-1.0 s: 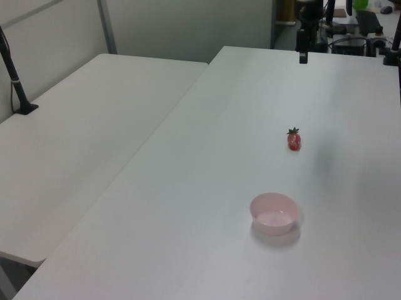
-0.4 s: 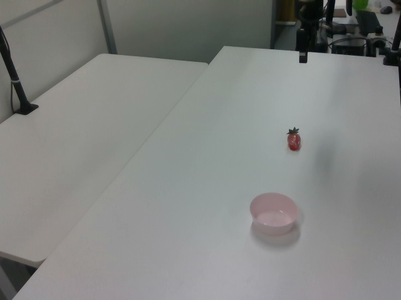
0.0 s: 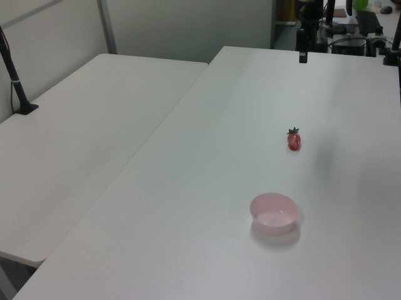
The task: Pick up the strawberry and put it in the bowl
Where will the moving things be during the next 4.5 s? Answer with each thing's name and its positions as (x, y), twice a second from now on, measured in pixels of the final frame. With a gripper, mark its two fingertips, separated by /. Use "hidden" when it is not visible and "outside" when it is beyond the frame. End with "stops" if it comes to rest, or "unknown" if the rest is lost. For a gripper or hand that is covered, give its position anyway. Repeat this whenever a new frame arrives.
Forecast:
red strawberry: (294, 140) (294, 140) (294, 140) (294, 140) (293, 141) (290, 141) (286, 124) (275, 134) (268, 201) (276, 219)
gripper: (311, 49)/(303, 63) (308, 78)/(304, 93) (301, 113)/(290, 126) (304, 134)/(289, 145) (300, 141)/(289, 149) (296, 143)/(289, 148) (294, 128)/(287, 133) (282, 137)/(280, 144) (276, 201)/(274, 212) (272, 171)/(266, 193)

